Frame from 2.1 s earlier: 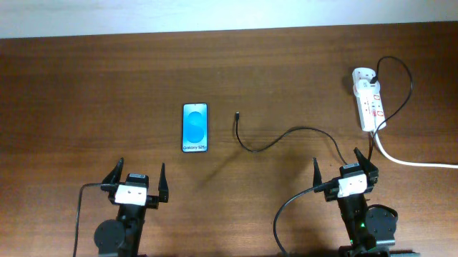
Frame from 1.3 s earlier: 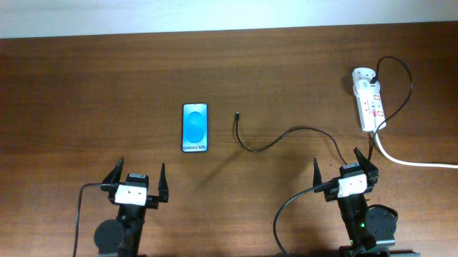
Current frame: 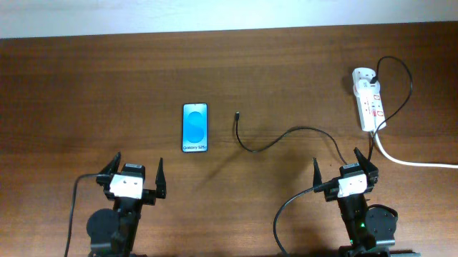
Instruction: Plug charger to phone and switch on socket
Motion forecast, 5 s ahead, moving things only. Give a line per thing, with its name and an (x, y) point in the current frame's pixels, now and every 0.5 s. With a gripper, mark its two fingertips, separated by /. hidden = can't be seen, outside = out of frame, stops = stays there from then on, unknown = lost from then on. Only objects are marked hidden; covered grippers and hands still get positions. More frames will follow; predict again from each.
robot's left gripper: (120, 155)/(159, 160) (127, 153)/(165, 160) (129, 147)/(167, 155) (140, 126)/(175, 137) (149, 110)/(180, 114) (159, 88)/(192, 90) (170, 108)/(203, 103) (175, 120)/(207, 114) (180, 122)/(210, 121) (184, 124)/(206, 124) (186, 125)/(208, 124)

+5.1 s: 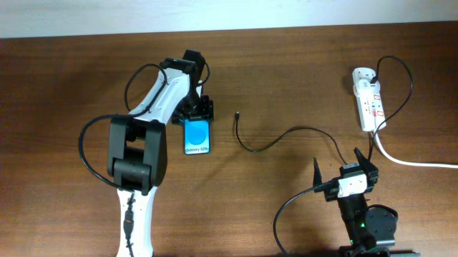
blue-screen smartphone: (197, 130) (198, 127) (198, 127) (201, 118) (205, 109) (208, 104) (211, 99) (208, 95) (201, 92) (180, 93) (179, 97)
robot's left gripper: (186, 125)/(209, 122) (184, 125)/(212, 122) (186, 127)/(211, 125) (190, 124)/(213, 121) (196, 109)/(217, 98) (207, 107)/(220, 86) (209, 110)/(221, 87) (218, 103)/(225, 77) (201, 106)/(209, 81) (180, 106)/(188, 82) (173, 106)/(181, 82)
robot's right gripper: (316, 159)/(354, 149) (316, 159)/(354, 149) (316, 159)/(354, 149) (316, 159)/(354, 149) (316, 159)/(354, 149) (316, 159)/(354, 149) (310, 161)/(346, 149) (304, 153)/(338, 141) (298, 139)/(330, 131) (291, 106)/(321, 105) (248, 106)/(266, 109)

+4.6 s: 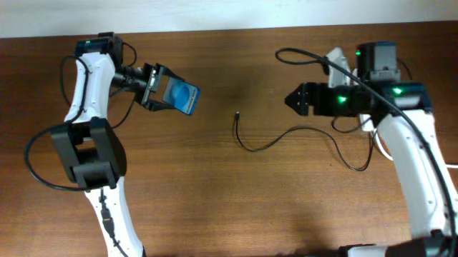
blue-screen smartphone: (176, 94) (180, 98) (184, 102) (188, 106) (195, 106) (198, 106) (239, 89) (284, 78) (289, 89) (253, 65) (256, 62)
robot's left gripper: (176, 106)/(183, 81) (173, 107)/(181, 82) (171, 114)/(179, 90) (187, 118)/(195, 95) (195, 119)/(204, 96) (198, 118)/(207, 95) (202, 112)/(214, 80) (210, 89)/(218, 60) (213, 84)/(221, 58) (227, 65)/(232, 47) (244, 49)/(248, 36)
robot's right gripper: (286, 100)/(312, 101) (244, 106)/(261, 110) (227, 94)/(238, 98) (204, 97)/(215, 103) (198, 106)/(208, 110) (206, 107)/(207, 108) (225, 105)/(226, 105) (289, 83)/(289, 83) (281, 88)/(281, 88) (252, 65)/(252, 65) (250, 65)/(250, 66)

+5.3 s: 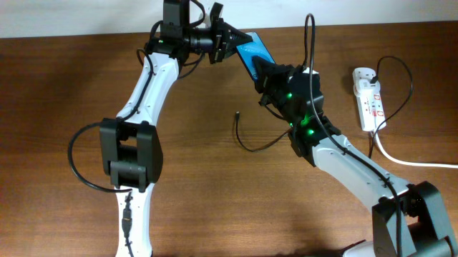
blue-screen smartphone: (258, 60) (263, 61) (262, 59) (221, 46) (196, 40) (192, 41) (188, 42) (188, 42) (188, 42) (188, 42) (198, 47)
robot's left gripper: (251, 41)/(252, 38) (259, 46)/(261, 39) (260, 43)/(261, 43) (222, 30)/(222, 30) (194, 28)/(194, 27) (186, 29)/(186, 28) (186, 29)/(186, 29) (186, 29)/(186, 29) (186, 29)/(186, 29) (186, 29)/(186, 29) (198, 33)/(198, 32)
robot's right gripper: (254, 60)/(254, 60) (257, 60)/(257, 60) (258, 58)/(257, 63) (258, 54)/(259, 76) (263, 102)/(279, 114) (242, 97)/(262, 102) (235, 113)/(245, 115) (236, 116)/(243, 118) (237, 117)/(240, 118) (238, 119)/(239, 119) (224, 119)/(225, 119)

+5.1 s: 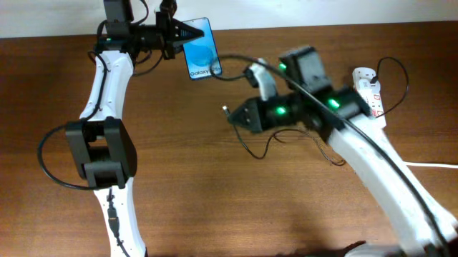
blue-screen smartphone: (201, 49) (225, 67) stops
black charger cable: (316, 134) (311, 131) (309, 129) (309, 127) stops
robot's left gripper: (202, 35)/(202, 34) (229, 52)/(229, 52) (229, 51)/(229, 51) stops
robot's right gripper: (230, 120)/(230, 120) (235, 127)/(235, 127) (234, 115)/(234, 115) (231, 111)/(231, 111) (230, 113)/(230, 113) (231, 115)/(231, 115) (231, 113)/(231, 113) (231, 111)/(231, 111) (230, 111)/(230, 111) (233, 108)/(233, 108) (233, 108)/(234, 108)

